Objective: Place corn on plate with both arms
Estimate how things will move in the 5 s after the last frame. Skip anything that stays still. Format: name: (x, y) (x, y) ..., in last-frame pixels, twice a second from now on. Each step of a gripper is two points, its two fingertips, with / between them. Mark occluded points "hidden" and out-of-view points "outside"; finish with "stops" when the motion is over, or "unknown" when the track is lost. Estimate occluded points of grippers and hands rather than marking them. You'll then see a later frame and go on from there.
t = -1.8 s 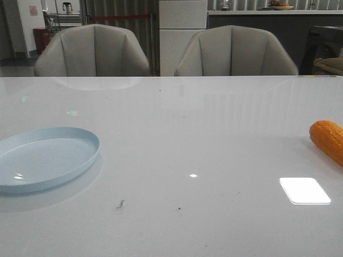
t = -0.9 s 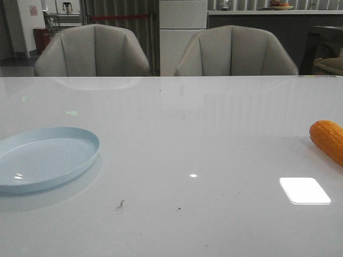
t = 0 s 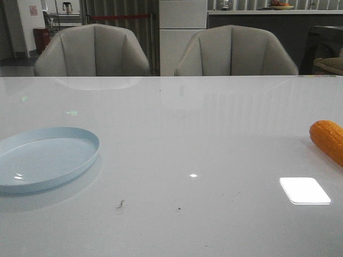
light blue plate: (39, 159) (39, 159) (39, 159) (39, 159) (39, 159) (39, 159) (39, 159) (39, 159) (40, 159) (56, 117) (94, 85)
robot's left gripper: outside outside outside outside outside outside outside/(1, 145) outside/(3, 161) outside outside (38, 68)/(44, 66)

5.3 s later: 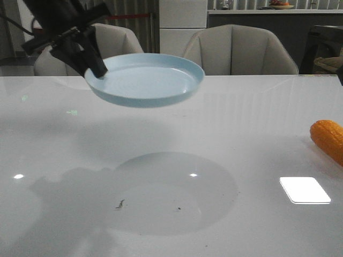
light blue plate: (145, 80) (162, 150) (161, 157) stops
robot's left gripper: (95, 82)/(101, 80) (115, 139)/(121, 138) (112, 149)/(131, 148) (114, 123)/(140, 123) (56, 21)/(85, 25) outside outside outside outside outside outside
robot's right gripper: outside outside outside outside outside outside outside outside (340, 109)/outside (320, 134)/outside (316, 151)/outside

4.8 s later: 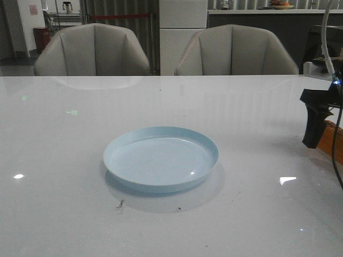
orange corn cob: (337, 144) (332, 145) (318, 114) (239, 104) (172, 110) (170, 131) (169, 142) (169, 147) stops
robot's right gripper: (315, 151)/outside (320, 152)/outside (301, 117)/(326, 124) (220, 98)/(242, 102) (148, 114)/(173, 115) (146, 146)/(170, 145) (140, 144)/(171, 144) (142, 54)/(176, 59) outside outside outside

